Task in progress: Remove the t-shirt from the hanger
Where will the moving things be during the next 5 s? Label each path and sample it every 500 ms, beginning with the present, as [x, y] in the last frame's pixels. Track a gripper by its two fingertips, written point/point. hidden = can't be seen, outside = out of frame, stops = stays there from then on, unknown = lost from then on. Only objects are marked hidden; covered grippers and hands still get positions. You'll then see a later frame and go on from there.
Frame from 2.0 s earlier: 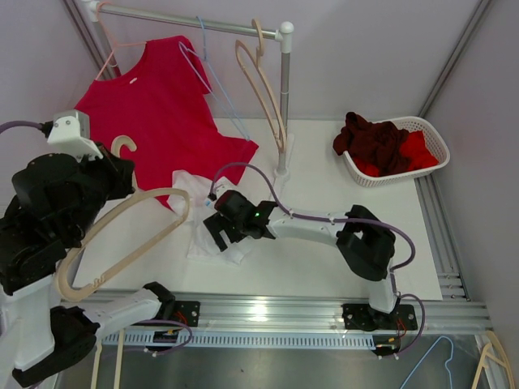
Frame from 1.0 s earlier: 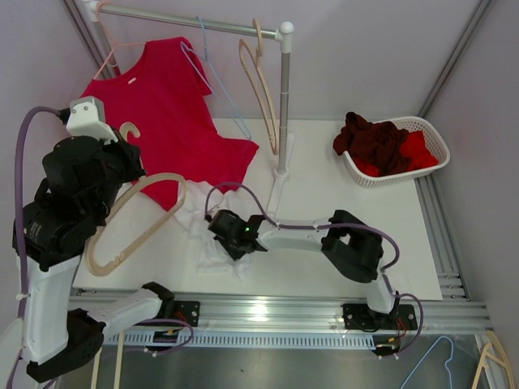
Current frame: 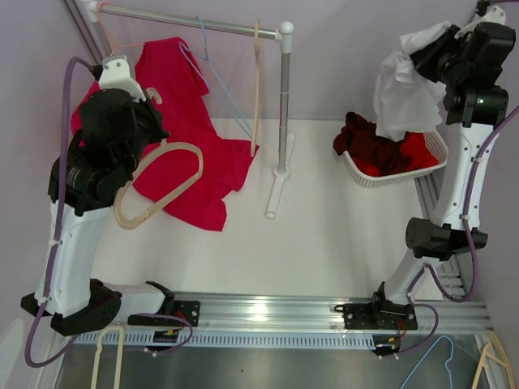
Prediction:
white t-shirt: [410, 84] [394, 136] [398, 143] [403, 148] stops
beige plastic hanger: [158, 169] [159, 161] [158, 146] [160, 131] [172, 111] [179, 92] [189, 86] [201, 84] [243, 93] [250, 91] [242, 89]
blue wire hanger: [214, 83] [212, 83] [212, 84] [211, 86] [208, 87] [208, 87] [210, 88] [212, 88] [256, 97] [262, 94] [263, 96]
tan plastic hanger: [256, 89] [255, 90] [255, 90] [255, 90] [255, 90] [254, 90] [254, 90] [254, 90] [261, 94] [267, 92] [268, 94]
robot's left gripper: [158, 114]/[158, 114] [155, 109]/[155, 109] [153, 95]/[153, 95] [147, 73]/[147, 73] [169, 59]/[169, 59] [174, 40]/[174, 40] [182, 28]/[182, 28] [198, 34]/[198, 34] [252, 47]/[252, 47] [251, 50]/[259, 51] [232, 42]/[246, 43]
robot's right gripper: [413, 55]/[414, 55] [405, 120]/[405, 120] [403, 164]/[404, 165] [408, 153]/[431, 165] [425, 120]/[451, 136] [420, 101]/[449, 119] [406, 101]/[434, 116] [404, 99]/[432, 114] [400, 99]/[428, 114] [397, 103]/[425, 117] [395, 102]/[424, 116]

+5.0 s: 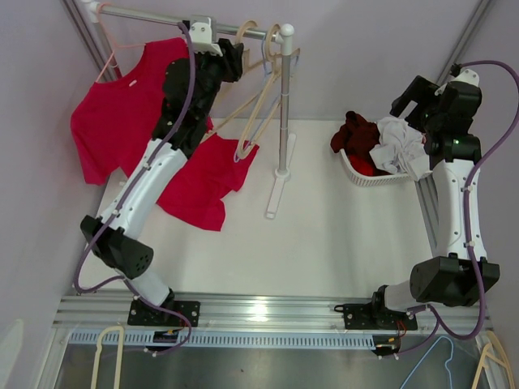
red t-shirt: [165, 134] [165, 134] [165, 134] [165, 134] [165, 133] [164, 131] [167, 127] [179, 125] [193, 122] [208, 128] [212, 132]
beige plastic hanger: [242, 88] [237, 75] [241, 84] [239, 87] [234, 89] [242, 88] [242, 88] [241, 86] [240, 85] [237, 83] [237, 81]
pink wire hanger: [126, 65] [126, 65] [126, 65] [126, 65] [125, 64] [124, 62] [130, 58] [146, 54] [169, 51] [192, 62] [202, 71]
robot's left gripper: [227, 43]/[240, 44] [147, 33]/[179, 37] [104, 51]/[130, 44] [90, 38]/[118, 31] [96, 33]/[114, 28] [105, 32]/[107, 31] [114, 30]/[114, 30] [134, 28]/[134, 28] [147, 17]/[147, 17] [190, 29]/[190, 29] [195, 48]/[196, 48]
robot's right gripper: [395, 103]/[423, 116] [384, 104]/[412, 116] [377, 100]/[405, 112] [367, 100]/[394, 111] [367, 99]/[394, 110] [361, 100]/[389, 110] [358, 103]/[385, 112] [358, 103]/[385, 112] [359, 102]/[387, 111] [359, 104]/[387, 113] [362, 104]/[390, 114]

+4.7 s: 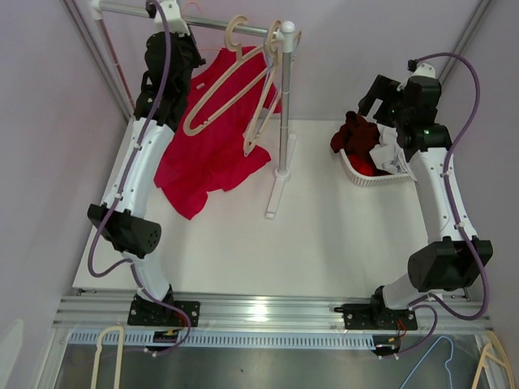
red t-shirt: [214, 131] [211, 133] [208, 134] [206, 135] [206, 135] [206, 134] [205, 133] [202, 129] [206, 129] [198, 163] [192, 185]
pink wire hanger: [201, 70] [203, 72] [205, 75] [205, 75] [204, 75] [203, 74] [202, 71] [193, 63] [191, 62] [158, 92] [140, 115]
robot's left gripper: [192, 38]/[192, 38] [183, 49]/[208, 46] [164, 39]/[196, 44] [183, 37]/[208, 51] [190, 45]/[205, 52] [195, 51]/[204, 54] [203, 54]/[203, 54] [193, 43]/[193, 43] [188, 37]/[188, 37] [151, 77]/[151, 77] [135, 101]/[135, 101]
robot's right gripper: [361, 103]/[389, 112] [361, 104]/[390, 114] [360, 105]/[388, 114] [361, 100]/[389, 109] [362, 99]/[391, 108] [361, 99]/[390, 108] [361, 100]/[390, 109] [360, 100]/[389, 109] [349, 102]/[378, 110] [267, 165]/[293, 152] [206, 234]/[220, 203]

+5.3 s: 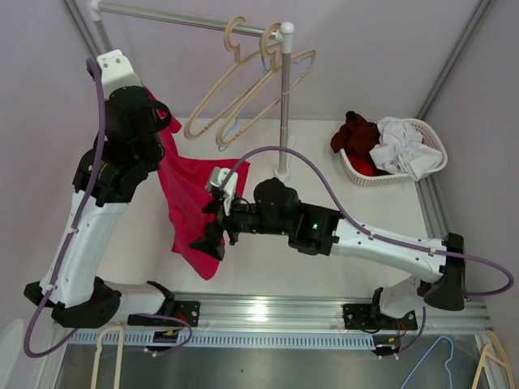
red t-shirt: [193, 188] [197, 198] [210, 219] [213, 219] [216, 223] [218, 225] [233, 241] [312, 148] [373, 114] [370, 138] [370, 140]
pink wire hanger: [142, 122] [148, 126] [173, 131] [171, 145] [124, 204] [118, 219] [128, 211] [129, 207] [127, 199] [125, 175] [132, 145]
robot's left gripper: [136, 103]/[136, 103] [138, 100]/[138, 100] [158, 101]/[158, 101] [174, 112]/[174, 112] [109, 164]/[109, 164] [116, 169]/[116, 169] [130, 165]/[130, 165] [132, 160]/[132, 160] [131, 156]/[131, 156] [120, 132]/[120, 132] [127, 104]/[127, 104]
robot's right gripper: [189, 243]/[202, 210] [185, 227]/[185, 227] [213, 262]/[213, 262] [219, 259]/[219, 259] [220, 230]/[243, 217] [199, 246]/[220, 229] [237, 253]/[237, 253] [329, 127]/[332, 127] [391, 93]/[393, 94] [371, 153]/[373, 154] [374, 147]/[386, 154]

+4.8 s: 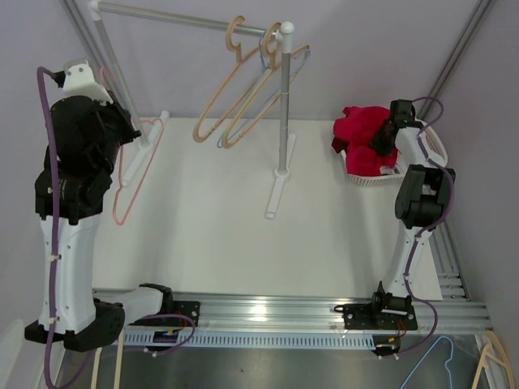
pink wire hanger: [133, 152] [129, 131] [149, 118] [167, 98] [185, 79] [203, 75] [212, 78] [211, 82] [216, 81] [215, 80] [208, 81]
robot's left gripper: [127, 113]/[127, 113] [122, 87]/[122, 87] [146, 77]/[146, 77] [173, 62]/[173, 62] [187, 34]/[187, 34] [215, 35]/[215, 35] [211, 56]/[228, 58] [156, 37]/[192, 41] [159, 142]/[188, 143] [156, 183]/[184, 186] [164, 190]/[191, 193]
robot's right gripper: [372, 151]/[376, 153] [389, 134]/[408, 145] [394, 116]/[416, 129] [391, 99]/[415, 113] [366, 107]/[392, 119] [361, 108]/[388, 119] [355, 110]/[382, 121] [353, 96]/[381, 105] [348, 129]/[376, 137] [357, 180]/[386, 183] [356, 179]/[385, 182]

